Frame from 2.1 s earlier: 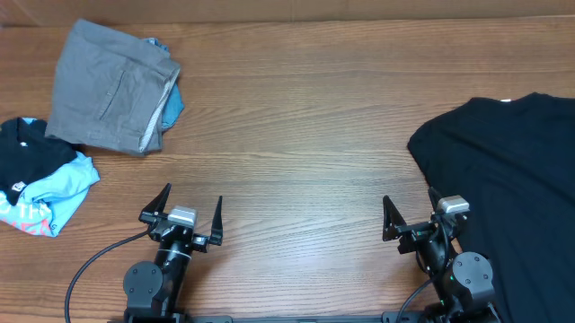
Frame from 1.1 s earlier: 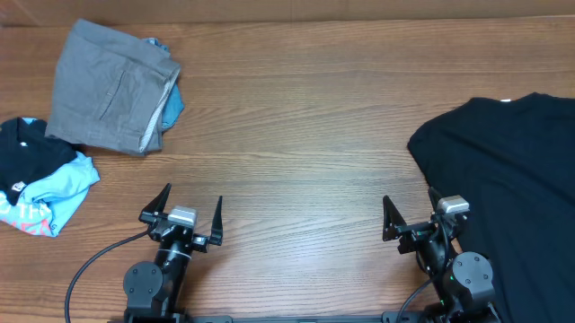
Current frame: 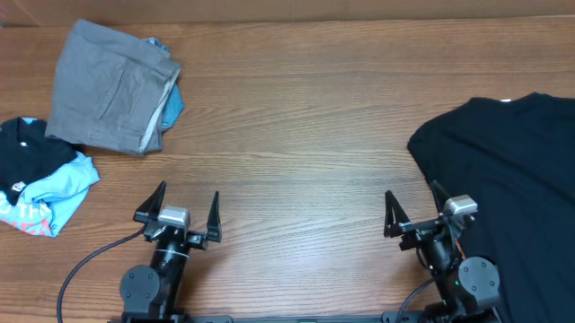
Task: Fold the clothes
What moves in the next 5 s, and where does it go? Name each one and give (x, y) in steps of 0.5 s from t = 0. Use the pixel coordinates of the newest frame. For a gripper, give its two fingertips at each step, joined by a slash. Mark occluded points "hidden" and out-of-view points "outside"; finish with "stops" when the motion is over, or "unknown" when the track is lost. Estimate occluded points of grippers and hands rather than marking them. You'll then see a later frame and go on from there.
black t-shirt: (523, 199) (523, 199) (523, 199) (498, 190) (457, 174) (387, 170) (379, 169) (379, 169) (377, 168) (359, 162) (298, 144)
robot's left gripper: (167, 182)/(216, 192) (166, 143)/(218, 156) (180, 120)/(227, 124) (183, 127)/(229, 130) (184, 128)/(230, 131) (153, 87)/(209, 94) (167, 89)/(215, 95) (246, 82)/(277, 94) (270, 82)/(295, 93) (258, 92)/(258, 92) (186, 96)/(197, 93)
robot's right gripper: (387, 194)/(431, 184) (394, 164)/(440, 167) (402, 111)/(444, 128) (410, 137)/(438, 157) (365, 137)/(365, 137) (241, 222)/(265, 210) (355, 134)/(387, 144) (440, 127)/(467, 148) (431, 133)/(460, 150) (444, 135)/(477, 156) (432, 173)/(460, 192)

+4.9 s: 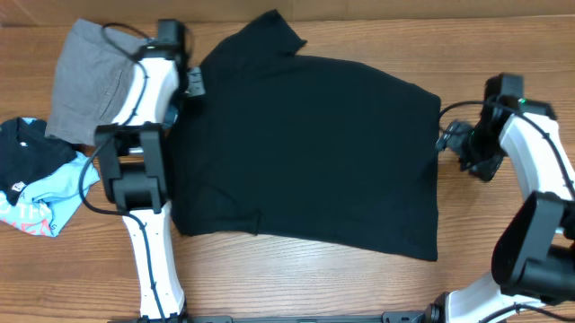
black t-shirt: (298, 144) (298, 144) (304, 143) (309, 142) stops
robot's left gripper: (184, 97)/(193, 95) (195, 61)/(210, 60) (153, 30)/(186, 30) (143, 79)/(175, 79) (107, 109)/(156, 107) (161, 176)/(202, 170) (176, 199)/(214, 192) (176, 199)/(214, 192) (176, 189)/(214, 183) (184, 188)/(221, 184) (213, 196)/(220, 195)
robot's right gripper: (438, 156)/(467, 176) (426, 180)/(444, 193) (432, 158)/(433, 159) (442, 149)/(460, 168) (436, 197)/(453, 218) (430, 221)/(440, 237) (427, 233)/(437, 247) (431, 240)/(432, 241) (434, 229)/(434, 230) (431, 221)/(431, 221) (431, 220)/(431, 220)

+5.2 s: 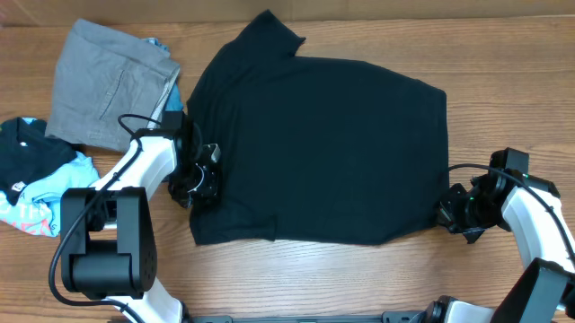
robot's left gripper: (218, 201)/(219, 201) (206, 195)/(229, 193) (215, 207)/(226, 206) (214, 211)/(226, 211) (214, 217)/(223, 217) (215, 209)/(227, 208) (221, 212)/(221, 212) (211, 193)/(229, 192) (218, 215)/(225, 215) (215, 203)/(224, 203) (210, 206)/(225, 207)

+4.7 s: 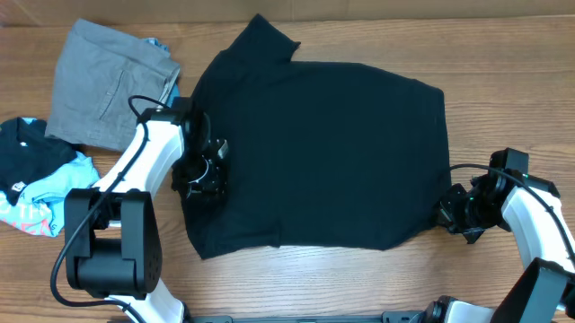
robot's left gripper: (210, 198)/(226, 199) (211, 206)/(224, 206) (216, 209)/(222, 209) (218, 204)/(218, 204) (210, 170)/(210, 170) (204, 202)/(222, 202) (216, 218)/(229, 218) (230, 220)/(232, 220) (228, 223)/(230, 223) (227, 220)/(228, 220) (216, 165)/(216, 165)
robot's right gripper: (431, 220)/(431, 220) (431, 220)/(431, 220) (431, 220)/(431, 220) (432, 220)/(432, 220) (449, 192)/(449, 192) (454, 207)/(454, 207) (460, 210)/(461, 210) (461, 209)/(461, 209) (461, 208)/(461, 208) (461, 208)/(461, 208) (456, 198)/(456, 198)

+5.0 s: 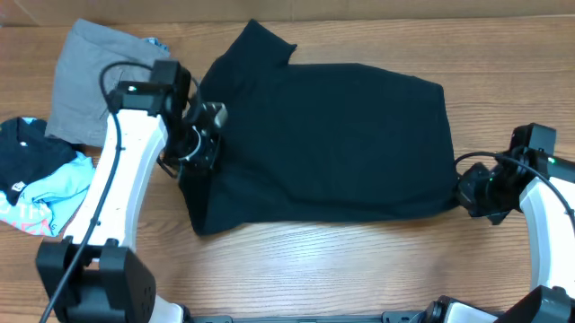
robot's left gripper: (216, 165)/(216, 165) (209, 136)/(209, 136) (200, 123)/(215, 126) (194, 158)/(216, 161) (205, 179)/(219, 180) (205, 178)/(220, 180) (202, 171)/(216, 173) (211, 188)/(213, 188) (200, 161)/(202, 161) (189, 189)/(208, 188) (198, 190)/(198, 190)
robot's right gripper: (456, 198)/(456, 198) (457, 169)/(457, 169) (445, 155)/(451, 162) (437, 177)/(452, 194) (437, 181)/(449, 195) (440, 192)/(440, 192) (438, 207)/(438, 207) (438, 207)/(438, 207) (441, 215)/(441, 215) (444, 217)/(444, 217) (445, 218)/(445, 218)

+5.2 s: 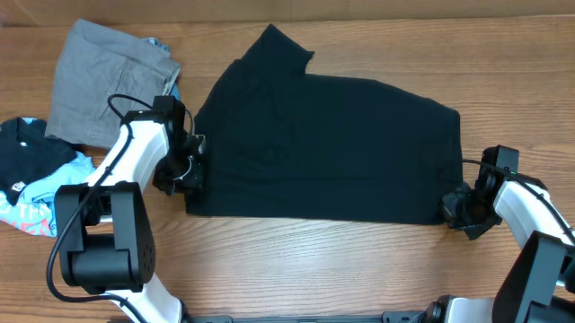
black t-shirt: (322, 144) (329, 152) (329, 152) (329, 152) (317, 174) (311, 187) stops
robot's left gripper: (194, 191)/(194, 191) (177, 166)/(191, 165) (205, 154)/(220, 153) (218, 189)/(219, 189) (198, 224)/(199, 224) (197, 201)/(208, 198) (192, 98)/(224, 97) (231, 86)/(258, 89) (241, 78)/(261, 82) (256, 88)/(256, 88) (245, 101)/(245, 101)
robot's right gripper: (447, 223)/(448, 223) (448, 223)/(456, 232) (460, 167)/(472, 181) (439, 197)/(439, 197) (422, 234)/(422, 235) (436, 181)/(446, 192) (443, 138)/(450, 147) (436, 140)/(447, 152) (433, 150)/(445, 162) (446, 139)/(461, 151) (450, 137)/(465, 149)

